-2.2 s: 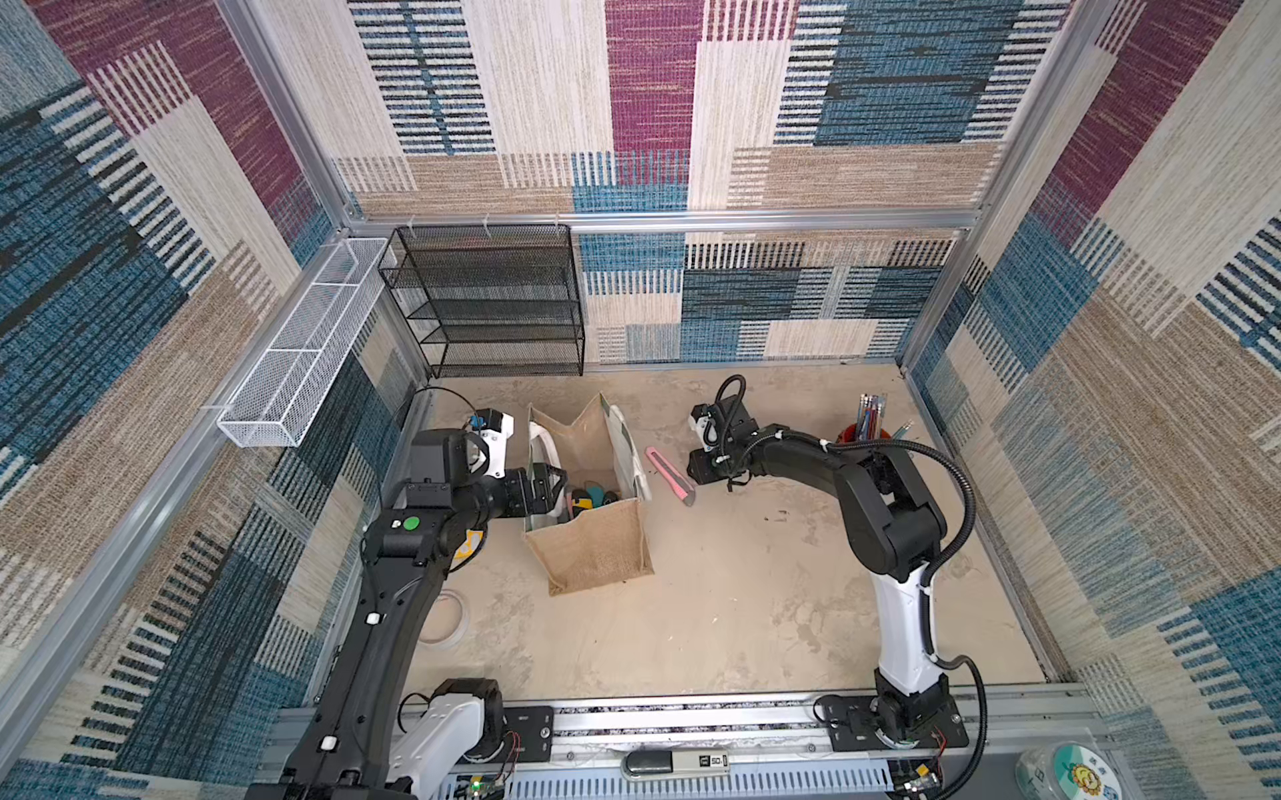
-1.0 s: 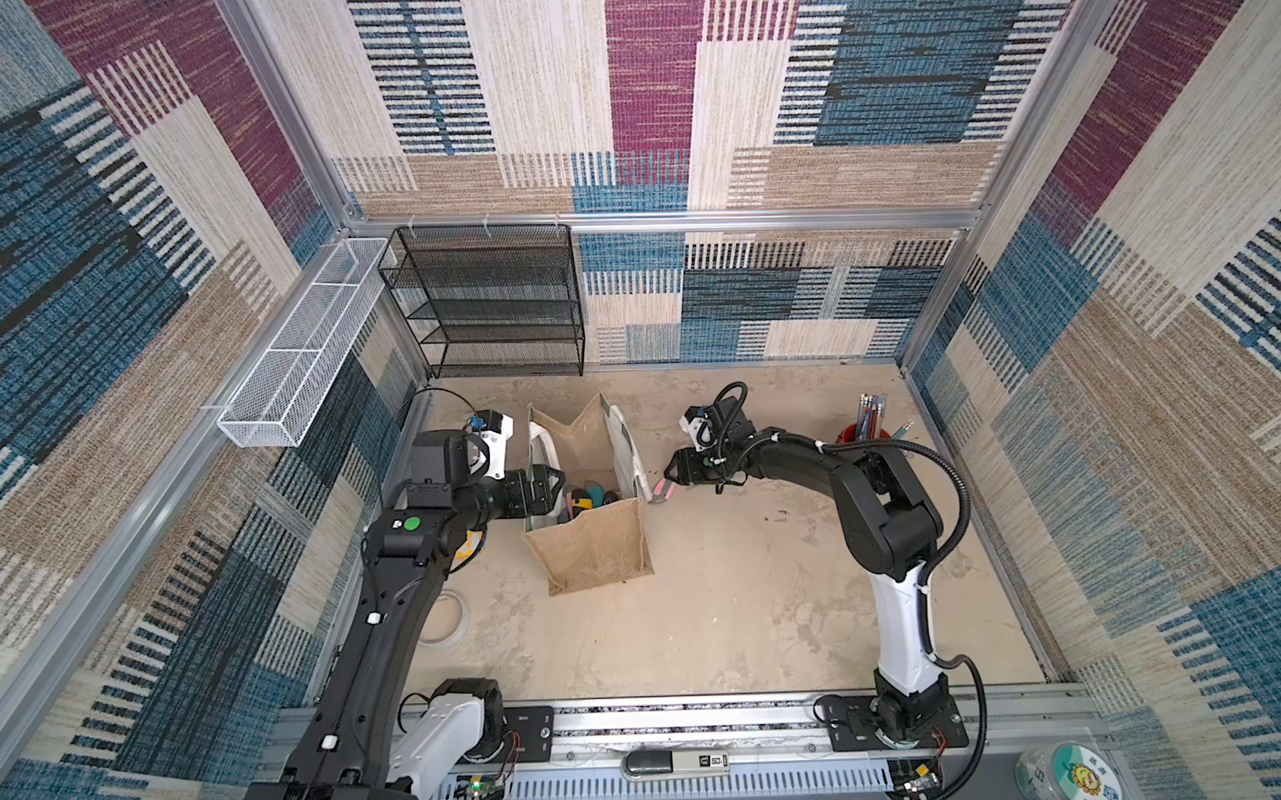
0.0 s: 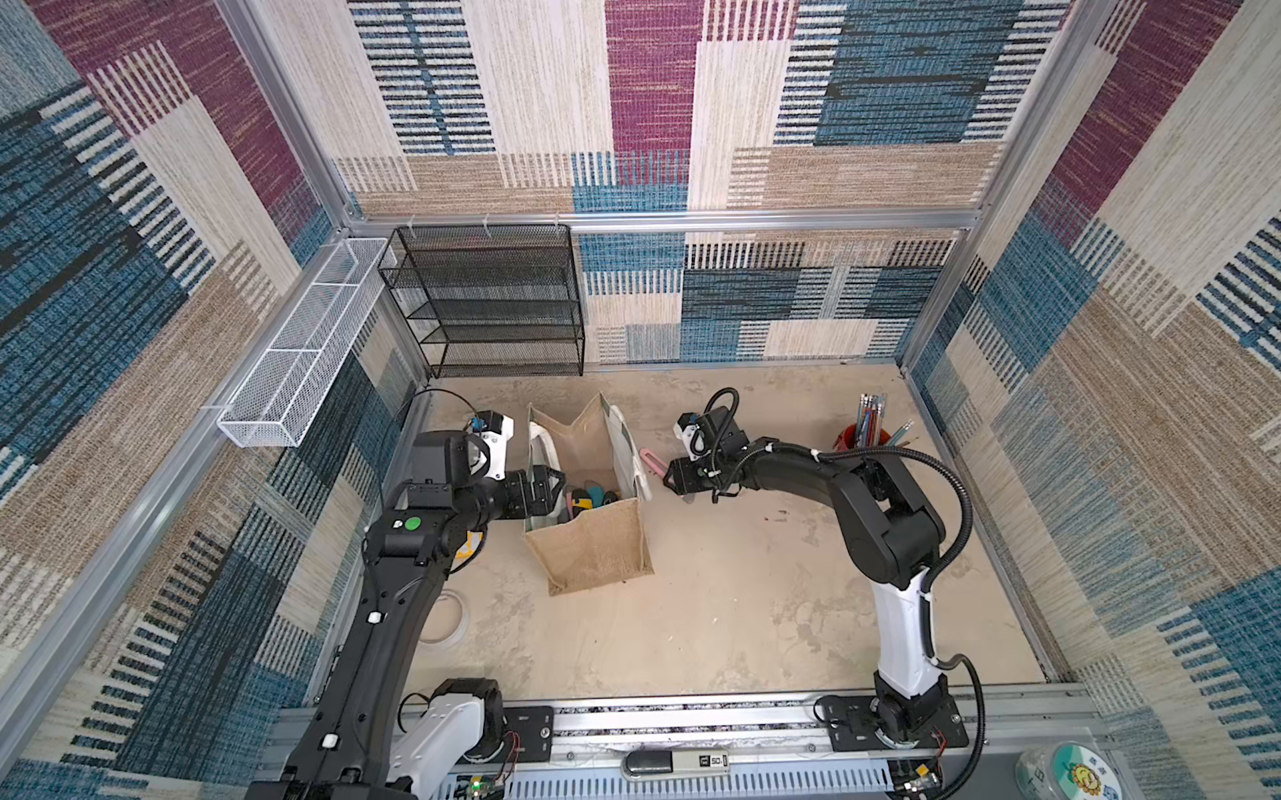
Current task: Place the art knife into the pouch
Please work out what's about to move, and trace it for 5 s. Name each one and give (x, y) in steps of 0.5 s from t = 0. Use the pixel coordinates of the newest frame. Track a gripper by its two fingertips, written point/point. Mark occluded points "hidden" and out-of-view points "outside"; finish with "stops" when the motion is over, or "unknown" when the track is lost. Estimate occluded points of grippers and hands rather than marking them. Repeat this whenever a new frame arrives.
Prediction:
pink art knife: (667, 476) (669, 475) (670, 474) (671, 474) (675, 476) (678, 478) (687, 473) (686, 488) stops
robot's right gripper: (665, 484)/(684, 480) (673, 490)/(689, 486) (678, 493)/(691, 488) (677, 491)/(691, 486) (682, 494)/(696, 489) (684, 496)/(698, 491) (687, 493)/(701, 488) (696, 483)/(713, 479) (698, 475)/(728, 465) (695, 499)/(720, 491) (697, 502)/(716, 496)

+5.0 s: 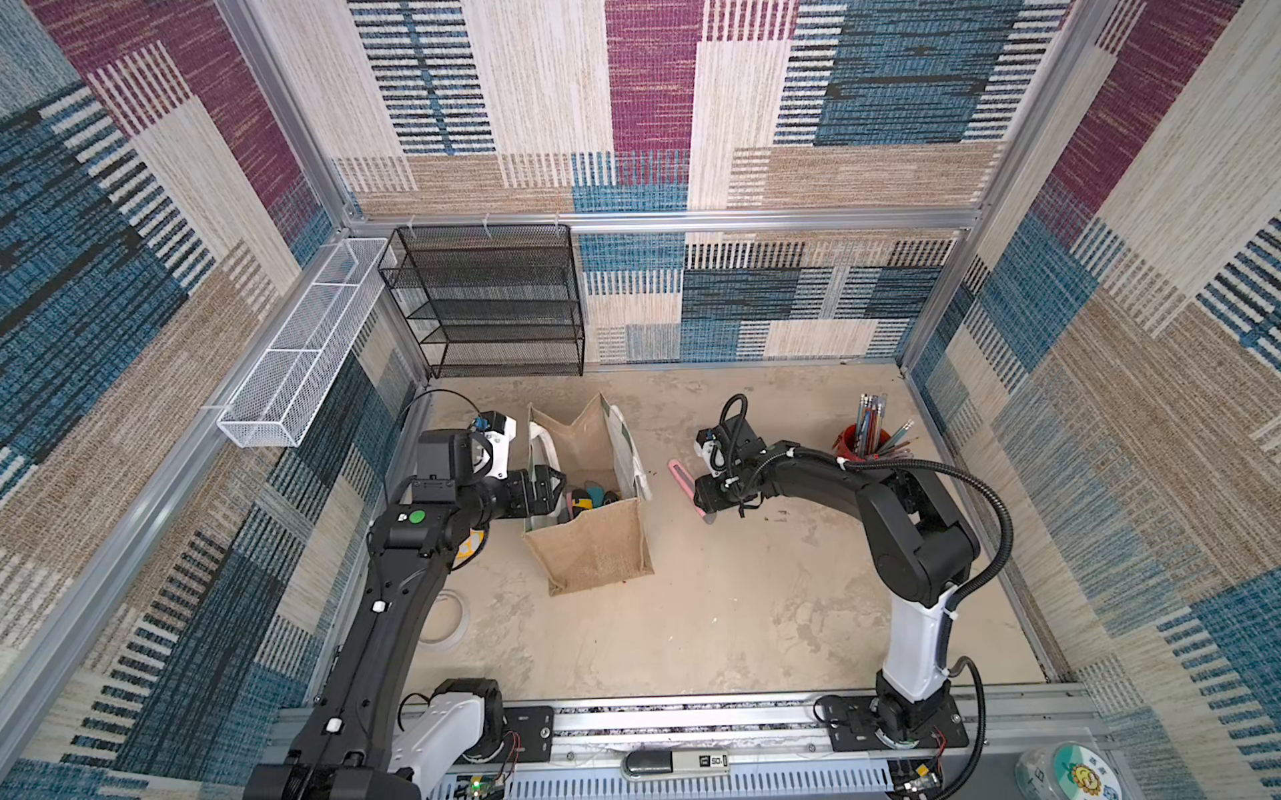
pink art knife: (691, 490) (689, 488) (690, 490) (690, 483) (698, 466) (671, 400) (609, 421) (595, 446) hidden hidden hidden
robot's left gripper: (516, 483)/(565, 479) (516, 483)/(565, 479) (516, 483)/(565, 479) (516, 483)/(565, 479) (516, 481)/(565, 478) (511, 476)/(561, 473) (484, 471)/(539, 465) (472, 484)/(529, 474) (441, 509)/(497, 491) (468, 496)/(520, 488) (472, 477)/(523, 472)
robot's right gripper: (697, 502)/(716, 496) (696, 511)/(716, 504) (696, 512)/(712, 505) (697, 511)/(712, 504) (701, 497)/(717, 492) (676, 427)/(693, 423) (611, 452)/(626, 444) (584, 461)/(624, 437) (735, 403)/(788, 397) (803, 458)/(858, 463) (851, 463)/(905, 478)

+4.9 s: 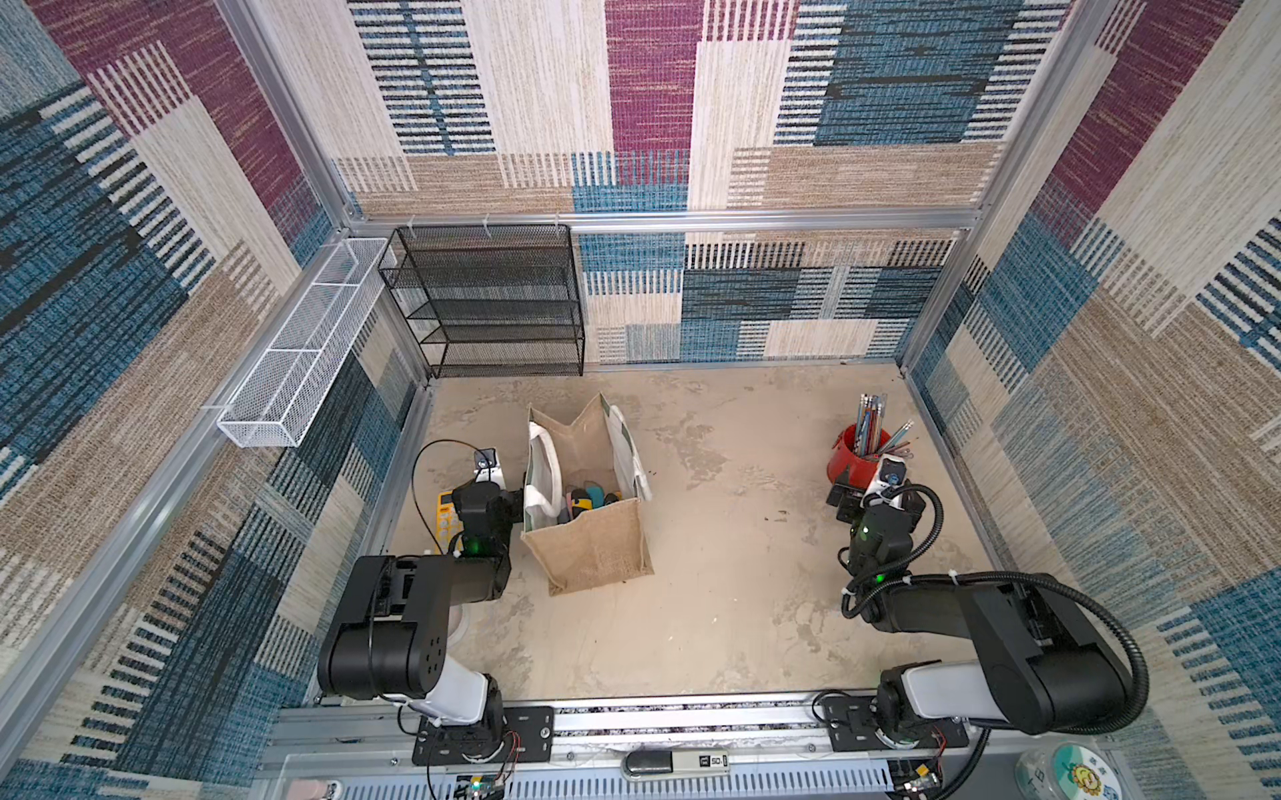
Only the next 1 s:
robot's right gripper: (849, 467)/(904, 482) (834, 464)/(887, 470) (827, 464)/(879, 467)

